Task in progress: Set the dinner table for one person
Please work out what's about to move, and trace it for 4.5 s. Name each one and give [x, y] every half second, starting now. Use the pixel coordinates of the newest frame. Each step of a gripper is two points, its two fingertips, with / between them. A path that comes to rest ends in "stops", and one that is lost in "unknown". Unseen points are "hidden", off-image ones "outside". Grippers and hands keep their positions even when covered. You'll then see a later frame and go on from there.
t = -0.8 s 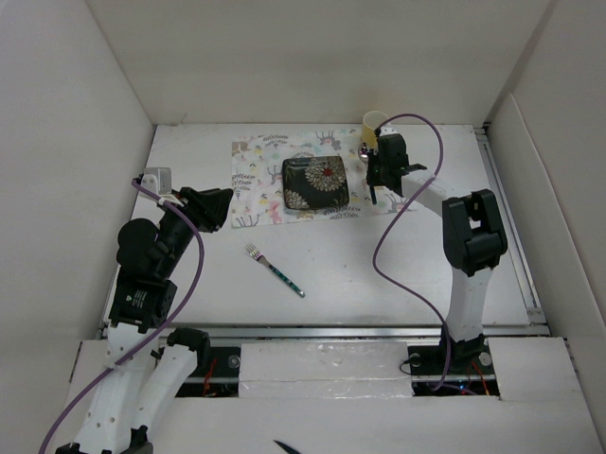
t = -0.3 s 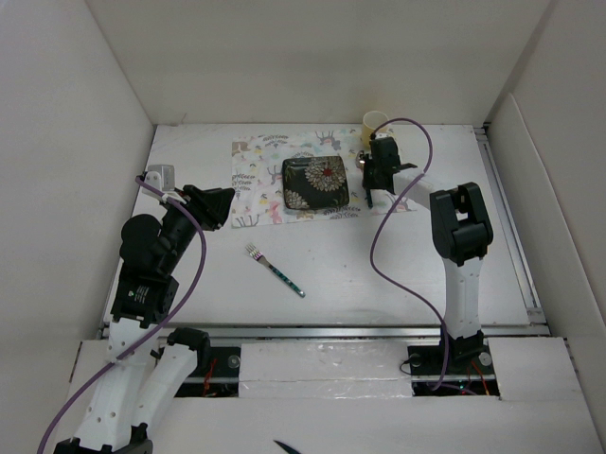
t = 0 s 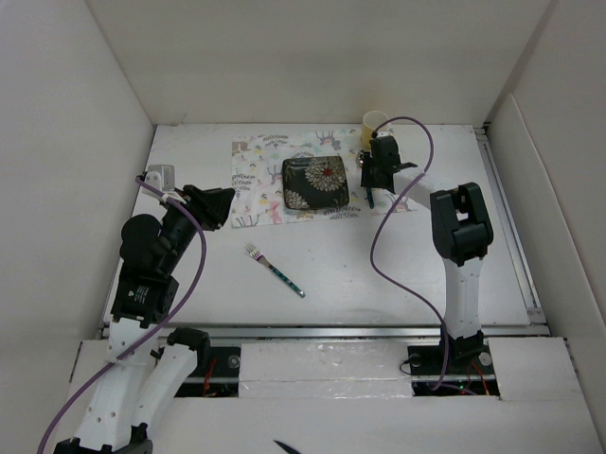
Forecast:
teal-handled fork: [276, 270] [276, 270] [268, 233] [260, 196] [256, 163] [259, 185] [265, 187] stops
robot's left gripper: [222, 188]/[233, 188] [225, 188]/[227, 188] [216, 187]/[224, 187] [216, 187]/[225, 187] [209, 189]/[219, 186] [206, 189]/[216, 186] [207, 190]/[217, 187] [208, 191]/[219, 188] [203, 192]/[226, 187] [203, 189]/[229, 185]
robot's right gripper: [365, 181]/[373, 181] [328, 199]/[328, 199] [279, 287]/[291, 275] [279, 275]/[280, 274] [257, 174]/[258, 174] [261, 195]/[262, 195] [266, 197]/[267, 197] [260, 193]/[272, 195] [250, 173]/[279, 171] [438, 187]/[463, 192]

